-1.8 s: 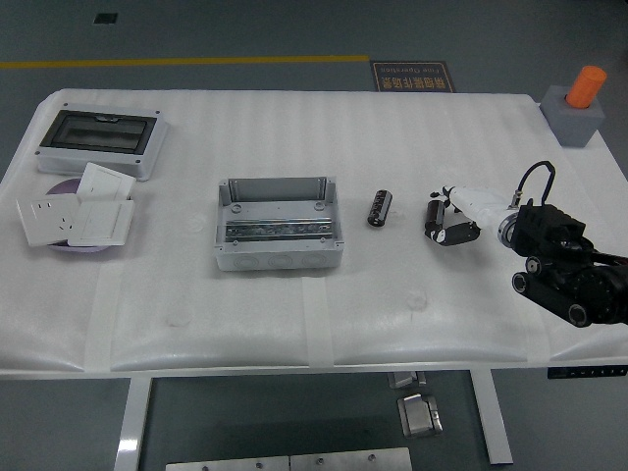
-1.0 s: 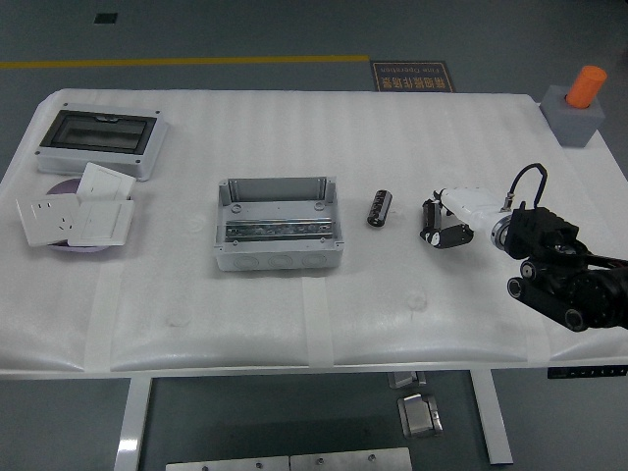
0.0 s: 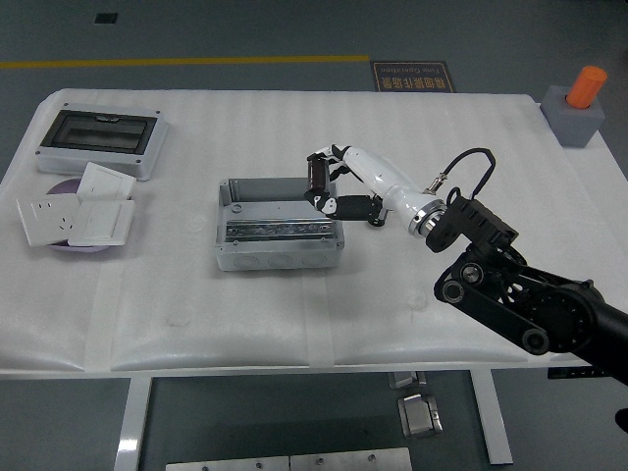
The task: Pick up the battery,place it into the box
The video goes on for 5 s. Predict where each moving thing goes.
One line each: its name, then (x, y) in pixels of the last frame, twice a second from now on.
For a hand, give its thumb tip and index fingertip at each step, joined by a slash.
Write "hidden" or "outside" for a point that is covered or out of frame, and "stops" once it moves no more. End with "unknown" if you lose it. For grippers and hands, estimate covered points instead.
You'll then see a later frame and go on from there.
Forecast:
black cylindrical battery: (318, 177) (286, 224) (270, 244) stops
black cylindrical battery: (380, 208) (380, 208) (380, 208) (380, 208) (380, 208) (380, 208) (380, 208) (381, 209) (382, 208) (374, 184) (321, 184)
white and black robot hand: (307, 194)/(311, 157) (284, 231)/(285, 191) (323, 206)/(341, 155) (361, 219)/(384, 174) (371, 222)/(391, 181) (368, 227)/(384, 184) (366, 229)/(383, 188) (370, 225)/(386, 190) (373, 222)/(389, 190) (366, 199)/(380, 164) (315, 203)/(328, 163)

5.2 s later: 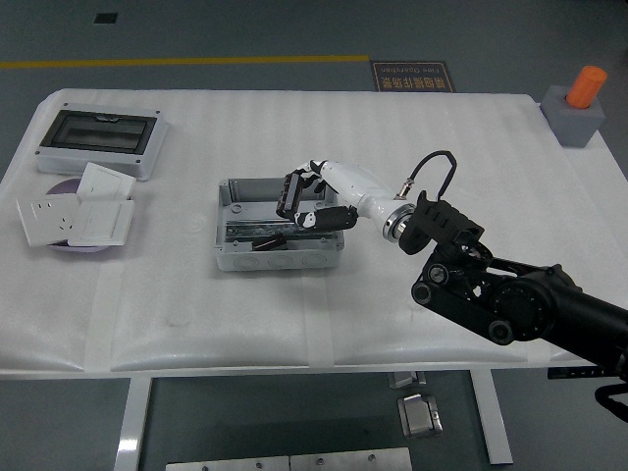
black cylindrical battery: (290, 195) (304, 225) (307, 222) (310, 221) (322, 225) (303, 220) (316, 224) (315, 223) (306, 220) (313, 222) (308, 221)
white and black robot hand: (286, 215)/(296, 173) (292, 214)/(305, 160) (327, 169)/(349, 104) (380, 136)/(416, 71) (426, 118)/(470, 60) (451, 115)/(498, 62) (463, 118)/(507, 71) (468, 118)/(513, 72) (465, 117)/(509, 72) (458, 118)/(499, 73) (471, 114)/(512, 73)

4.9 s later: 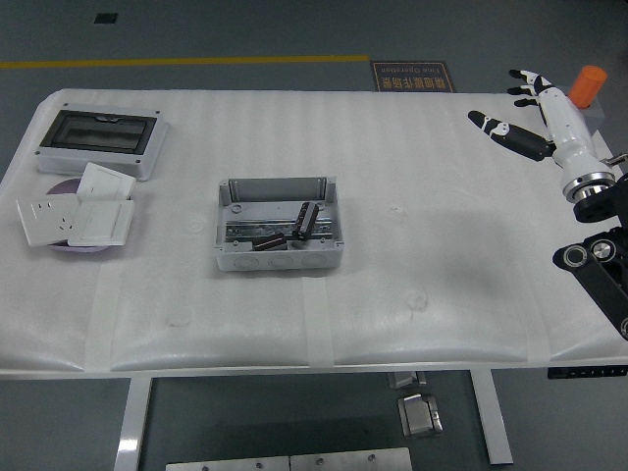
black cylindrical battery: (269, 242) (269, 242) (269, 242) (269, 242) (269, 242) (353, 215) (380, 206) stops
black cylindrical battery: (305, 221) (314, 222) (305, 221) (303, 220) (312, 202) (398, 198) (411, 200) (404, 201) stops
white and black robot hand: (469, 114)/(510, 73) (477, 113)/(520, 72) (486, 109)/(529, 70) (483, 111)/(526, 72) (488, 108)/(530, 69) (488, 109)/(529, 70) (457, 130)/(491, 87) (419, 162)/(436, 110) (402, 199)/(379, 142) (417, 206)/(385, 165) (417, 213)/(384, 173)
human hand on the left: outside outside outside (77, 102)/(84, 116) (240, 206)/(247, 220) (359, 210)/(360, 227) (216, 104)/(210, 121) (22, 19)/(16, 30) outside outside outside
human hand on the right: outside outside outside (141, 67)/(154, 74) (272, 170)/(293, 183) (384, 204)/(412, 205) (297, 129)/(314, 131) (127, 63)/(132, 69) outside outside outside

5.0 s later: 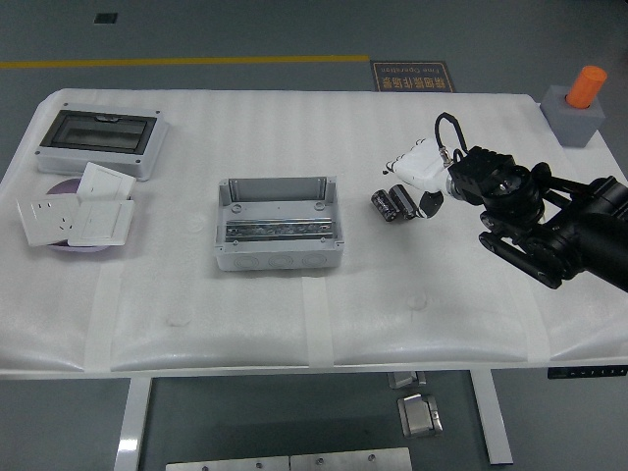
white and black robot hand: (417, 213)/(384, 173) (420, 223)/(394, 183) (411, 219)/(389, 179) (407, 219)/(388, 179) (410, 224)/(391, 184) (405, 218)/(391, 184) (405, 220)/(389, 186) (393, 194)/(384, 172) (394, 184)/(388, 168) (409, 194)/(403, 176) (398, 224)/(398, 162)

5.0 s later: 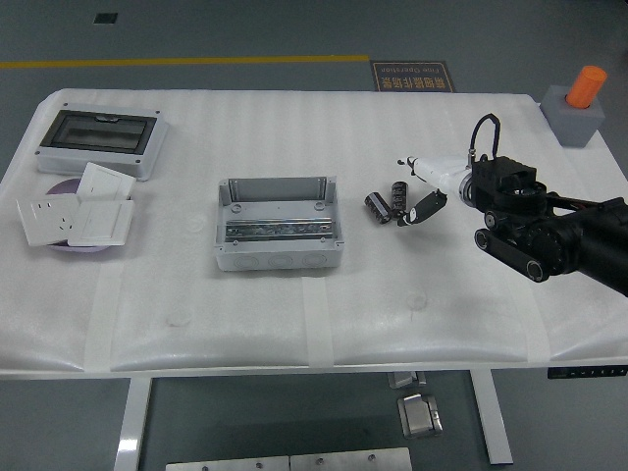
black cylindrical battery: (399, 199) (399, 199) (400, 200) (400, 201) (401, 203) (402, 204) (399, 198) (351, 181) (321, 183) (310, 206) (311, 218)
white and black robot hand: (398, 224)/(398, 162) (393, 222)/(393, 161) (393, 225)/(395, 177) (393, 222)/(396, 182) (395, 221)/(400, 182) (396, 220)/(402, 183) (395, 214)/(399, 177) (346, 199)/(351, 159) (316, 201)/(321, 160) (313, 215)/(319, 160) (341, 218)/(340, 153)

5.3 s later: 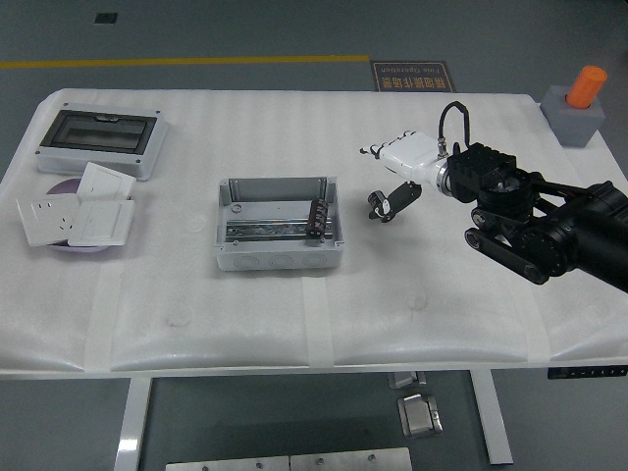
black cylindrical battery: (382, 206) (382, 206) (382, 206) (385, 208) (386, 209) (386, 209) (387, 210) (370, 195) (334, 174) (297, 188) (286, 219)
white and black robot hand: (370, 216)/(360, 150) (385, 212)/(363, 169) (391, 216)/(371, 184) (394, 222)/(376, 191) (393, 223)/(375, 190) (391, 224)/(373, 188) (394, 224)/(378, 193) (376, 210)/(364, 176) (335, 190)/(333, 153) (297, 185)/(308, 142) (291, 188)/(310, 135)

